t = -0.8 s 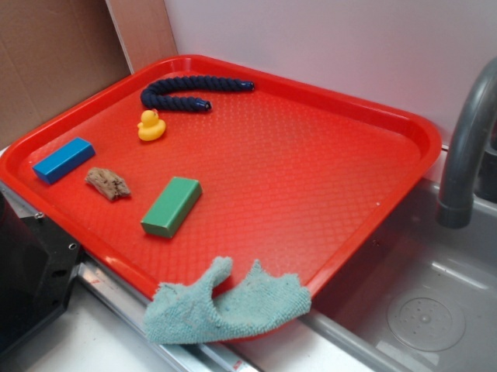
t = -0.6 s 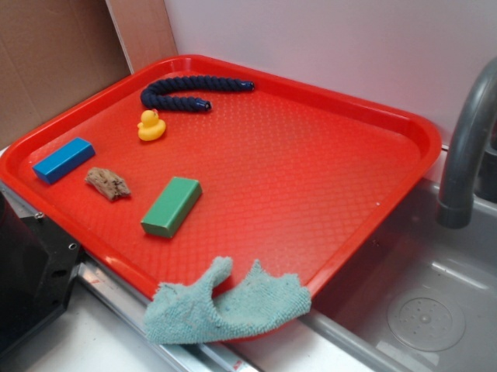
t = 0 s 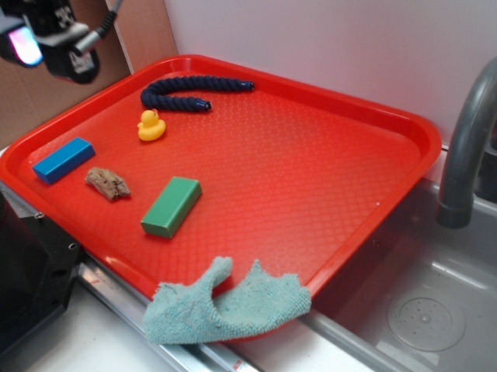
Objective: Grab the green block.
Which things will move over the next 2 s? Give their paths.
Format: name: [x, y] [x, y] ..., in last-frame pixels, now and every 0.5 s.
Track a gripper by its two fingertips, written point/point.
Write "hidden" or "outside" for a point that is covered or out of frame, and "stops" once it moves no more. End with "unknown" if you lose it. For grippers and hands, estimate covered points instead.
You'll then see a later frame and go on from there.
green block: [172, 207] [172, 207] [171, 208] [146, 210] [103, 153]
robot gripper: [33, 64]/[70, 76] [91, 134]/[134, 143] [136, 190]/[182, 200] [130, 203]/[167, 219] [96, 144]/[124, 160]

